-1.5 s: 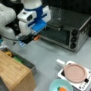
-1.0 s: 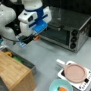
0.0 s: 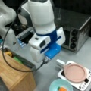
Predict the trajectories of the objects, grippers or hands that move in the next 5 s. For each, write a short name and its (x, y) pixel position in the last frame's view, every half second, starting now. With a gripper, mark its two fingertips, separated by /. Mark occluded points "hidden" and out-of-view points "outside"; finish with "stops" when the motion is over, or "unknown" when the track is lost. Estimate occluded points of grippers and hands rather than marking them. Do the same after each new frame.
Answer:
gripper: (47, 62)/(57, 53) (56, 83)/(66, 72) (58, 89)/(67, 78) (57, 89)/(66, 79) outside/(66, 83) outside/(66, 85) outside/(66, 86) outside/(65, 87) outside/(63, 89) outside outside

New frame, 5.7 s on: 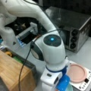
gripper: outside/(63, 81) (53, 88)/(61, 76) (55, 88)/(63, 77) (55, 89)/(64, 79) (53, 89)/(64, 82) (51, 88)/(64, 82) (53, 86)/(65, 81) (53, 88)/(65, 82) (53, 89)/(66, 85) outside/(66, 86) outside/(66, 86)

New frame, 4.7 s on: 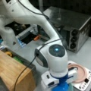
gripper: outside/(67, 86) outside/(66, 86) (52, 89)/(65, 85) (52, 89)/(65, 85) (52, 87)/(67, 85) (53, 87)/(68, 87) (54, 88)/(68, 89) (54, 88)/(69, 89) (54, 87)/(69, 89) (55, 86)/(69, 88) (54, 86)/(69, 88)

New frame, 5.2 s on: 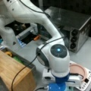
orange toy carrot: hidden hidden hidden hidden (61, 89) (61, 89) (64, 86) (70, 79) (79, 70) (82, 68) (81, 70)
turquoise bowl: (62, 89) (61, 89) (60, 89) stops
gripper: (54, 86)/(69, 88) (54, 88)/(68, 89) (56, 89)/(62, 89) (58, 89)/(61, 89) (58, 87)/(61, 87) (57, 84)/(60, 84) (56, 81)/(59, 79) (61, 77)/(63, 75) (70, 68)/(71, 66) (72, 67)/(74, 65) (73, 69)/(74, 67)

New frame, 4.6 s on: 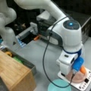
orange toy carrot: (82, 69) (81, 70) (81, 72) (80, 74) (80, 74) (79, 74) stops
gripper: (72, 68)/(74, 66) (72, 70)/(74, 68) (73, 71)/(74, 69) (72, 73)/(76, 68) (71, 75)/(77, 66) (70, 72)/(77, 63) (67, 66)/(74, 57) (55, 61)/(63, 52) (40, 57)/(50, 49) (25, 54)/(34, 45) (20, 55)/(29, 47)

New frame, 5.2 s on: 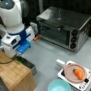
gray drawer: (16, 63) (16, 63) (16, 63) (17, 62) (19, 60) (21, 59) (22, 58) stops
yellow toy bell pepper: hidden hidden hidden (9, 54) (10, 54) (13, 52) (13, 52) stops
green toy vegetable: (18, 61) (18, 61) (18, 61) (19, 60) (20, 59) (22, 57) (23, 57) stops
gripper: (20, 56)/(29, 48) (20, 58)/(29, 50) (22, 59)/(30, 51) (23, 59)/(32, 51) (26, 56)/(34, 49) (29, 54)/(37, 48) (31, 55)/(39, 48) (30, 56)/(38, 49) (31, 58)/(40, 50) (39, 60)/(47, 52) (48, 63)/(57, 54)

